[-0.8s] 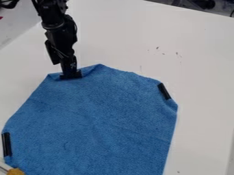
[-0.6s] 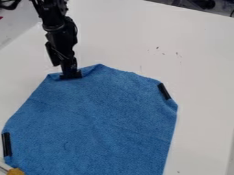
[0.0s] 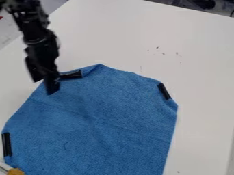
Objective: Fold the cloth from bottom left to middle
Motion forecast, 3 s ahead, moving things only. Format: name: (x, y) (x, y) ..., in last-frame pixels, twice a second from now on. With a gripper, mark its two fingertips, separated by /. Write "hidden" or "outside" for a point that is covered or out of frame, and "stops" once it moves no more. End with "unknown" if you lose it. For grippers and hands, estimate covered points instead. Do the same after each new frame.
blue cloth: (93, 127) (93, 127) (93, 127) (93, 127) (92, 125) (98, 122) (109, 120)
black robot gripper: (53, 94)/(49, 90) (18, 129)/(13, 126) (14, 148)/(6, 145) (13, 150)/(8, 148) (14, 134)/(10, 132) (34, 104)/(30, 102) (71, 88)/(67, 87)

